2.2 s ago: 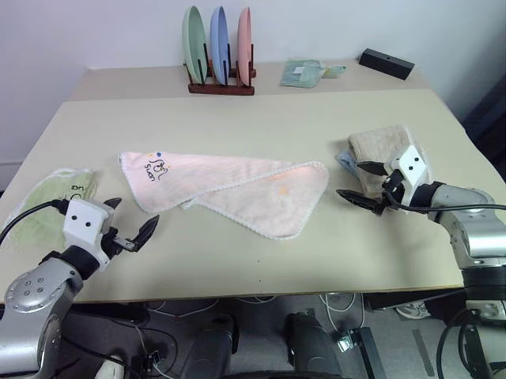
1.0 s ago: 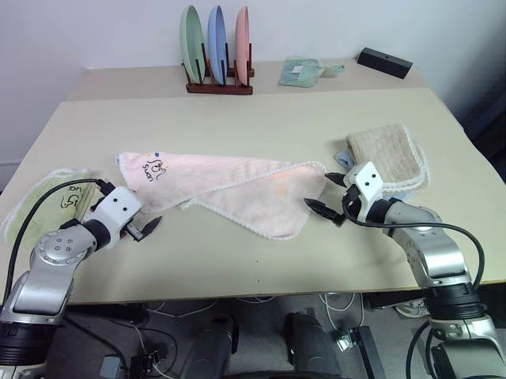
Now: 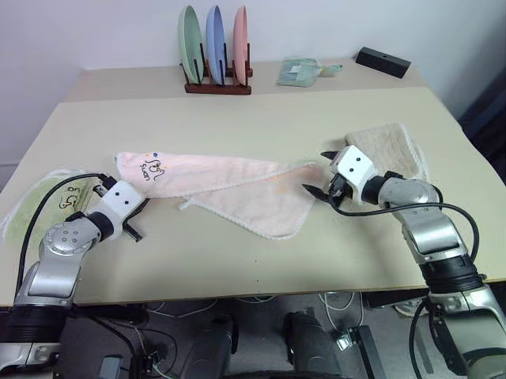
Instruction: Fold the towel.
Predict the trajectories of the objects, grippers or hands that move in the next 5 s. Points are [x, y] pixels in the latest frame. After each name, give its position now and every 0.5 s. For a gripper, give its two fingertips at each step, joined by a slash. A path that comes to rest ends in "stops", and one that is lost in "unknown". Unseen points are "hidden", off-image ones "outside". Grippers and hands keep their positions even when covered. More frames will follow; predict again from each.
pink towel: [229, 188] [226, 189] [210, 142] [201, 121] [223, 198] [224, 202] [223, 200] [222, 199] [225, 198] [233, 197] [241, 197]
left gripper: [145, 196]/[149, 198] [143, 201]/[147, 204] [106, 139]/[111, 142] [66, 108]/[72, 111] [90, 206]/[95, 209] [106, 202]/[112, 206] [110, 186]/[123, 191] [90, 173]/[122, 183] [120, 174]/[154, 193] [175, 189]/[203, 215] [229, 205]/[251, 237]
right gripper: [319, 153]/[301, 184] [317, 152]/[306, 170] [320, 104]/[317, 110] [333, 86]/[331, 94] [331, 183]/[329, 189] [322, 180]/[320, 186] [322, 169]/[315, 179] [344, 167]/[325, 185] [344, 184]/[325, 201] [341, 186]/[332, 196] [339, 187]/[338, 191]

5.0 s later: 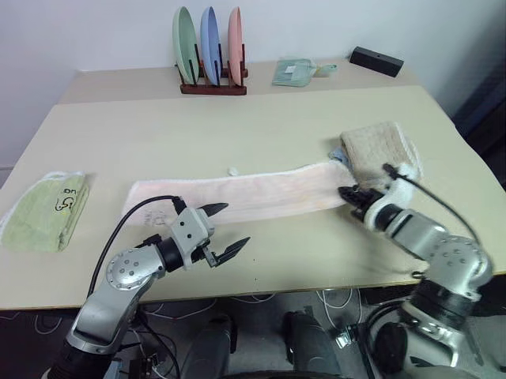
pink towel: [241, 197] [255, 196] [244, 200] [242, 200] [240, 201] [241, 201] [246, 201] [245, 200] [228, 196] [216, 194] [219, 198]
left gripper: [229, 205]/[251, 237] [230, 205]/[251, 237] [230, 205]/[252, 236] [223, 198]/[248, 225] [189, 213]/[219, 226] [166, 217]/[188, 218] [170, 202]/[175, 199] [173, 198]/[179, 197] [185, 186]/[191, 185] [210, 186]/[215, 185] [231, 199]/[247, 211]
right gripper: [339, 187]/[338, 191] [317, 191]/[316, 195] [273, 201]/[265, 211] [287, 180]/[283, 186] [286, 171]/[279, 183] [274, 168]/[263, 194] [262, 169]/[250, 206] [264, 170]/[251, 207] [270, 175]/[256, 211] [275, 180]/[262, 215] [278, 181]/[265, 215]

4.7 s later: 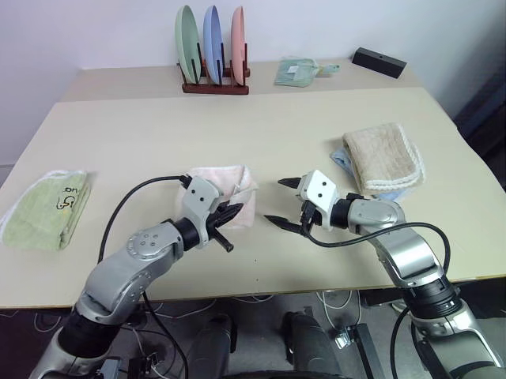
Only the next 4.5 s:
pink towel: [217, 197] [221, 198] [221, 198] [219, 201] [217, 203] [223, 202] [207, 198] [62, 197] [31, 201] [28, 205]
left gripper: [240, 205]/[244, 204] [225, 196]/[249, 216] [183, 170]/[188, 171] [164, 175]/[180, 177] [136, 182]/[168, 182] [204, 208]/[212, 203] [191, 210]/[195, 209] [60, 217]/[64, 218] [7, 223]/[12, 225] [80, 168]/[114, 177]
right gripper: [277, 182]/[264, 216] [279, 180]/[266, 214] [247, 150]/[245, 154] [252, 158]/[244, 175] [260, 164]/[244, 201] [254, 175]/[241, 214] [256, 173]/[241, 212] [255, 174]/[241, 212] [260, 177]/[246, 215] [289, 161]/[271, 191]

